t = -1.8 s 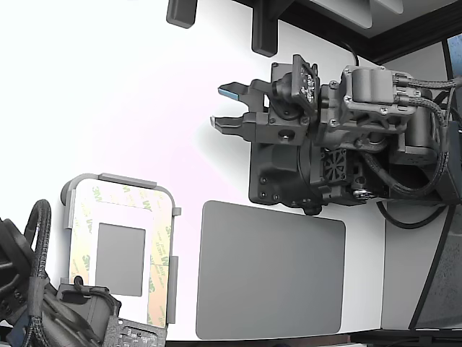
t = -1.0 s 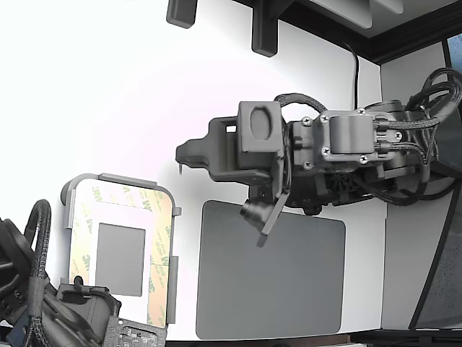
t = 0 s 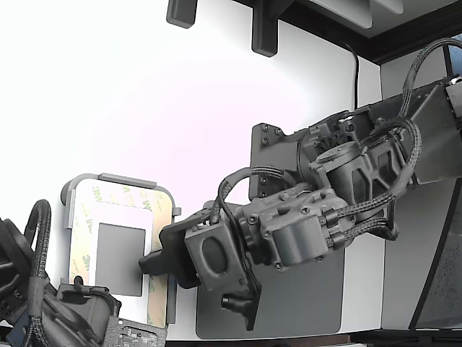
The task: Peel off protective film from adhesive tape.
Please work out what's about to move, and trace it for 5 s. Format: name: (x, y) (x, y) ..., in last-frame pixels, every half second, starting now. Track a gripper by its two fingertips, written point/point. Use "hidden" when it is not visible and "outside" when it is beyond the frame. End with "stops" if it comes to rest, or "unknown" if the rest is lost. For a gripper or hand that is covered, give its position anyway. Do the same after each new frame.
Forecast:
right gripper: (140, 265)/(142, 267) (136, 291)/(138, 294) (134, 299)/(135, 302) (132, 300)/(134, 304) (132, 302)/(133, 306) stops

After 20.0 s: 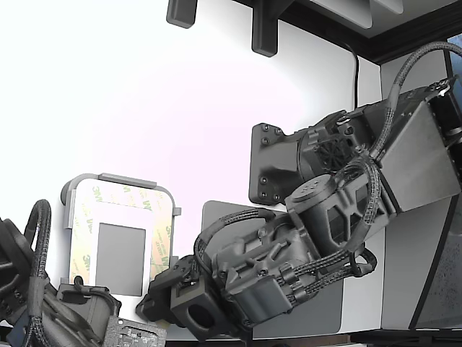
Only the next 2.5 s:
right gripper: (136, 309)/(138, 312) (136, 304)/(137, 309) (143, 289)/(143, 299) (158, 264)/(159, 277) (205, 182)/(210, 196) (243, 51)/(232, 87)

